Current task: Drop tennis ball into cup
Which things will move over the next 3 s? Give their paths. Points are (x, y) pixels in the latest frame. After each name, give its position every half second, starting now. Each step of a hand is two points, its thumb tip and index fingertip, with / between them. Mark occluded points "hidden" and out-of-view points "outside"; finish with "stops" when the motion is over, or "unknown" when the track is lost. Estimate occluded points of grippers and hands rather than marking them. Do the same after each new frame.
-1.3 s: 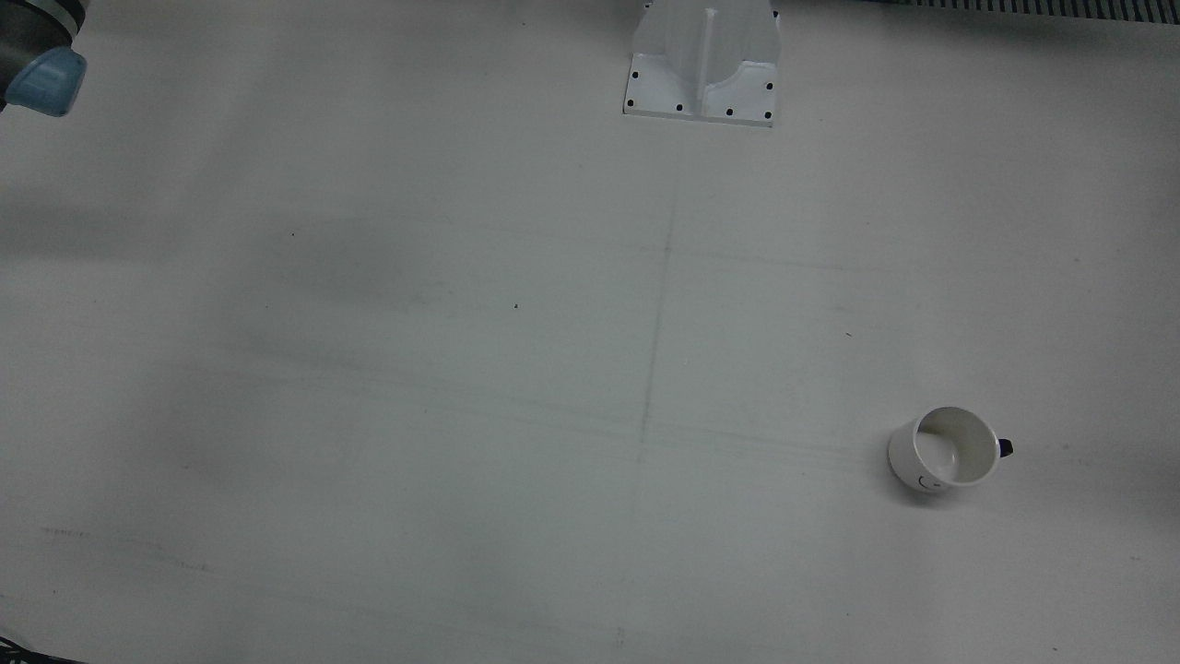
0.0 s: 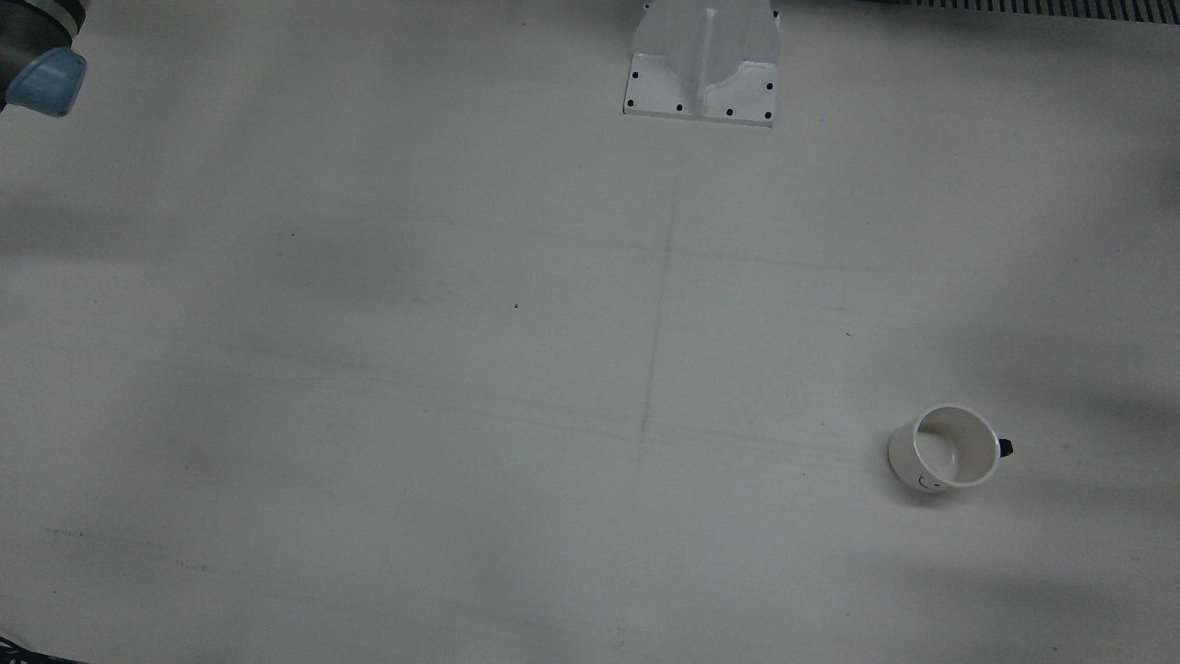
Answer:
yellow-green tennis ball: hidden (1042, 382) (1040, 387) (1037, 396) (1030, 406) (989, 429) (949, 452)
white and black robot hand: outside (992, 350)/(937, 411) (992, 358)/(935, 426) (992, 370)/(932, 448) (991, 379)/(930, 471) (978, 367)/(937, 491) (966, 356)/(945, 511)

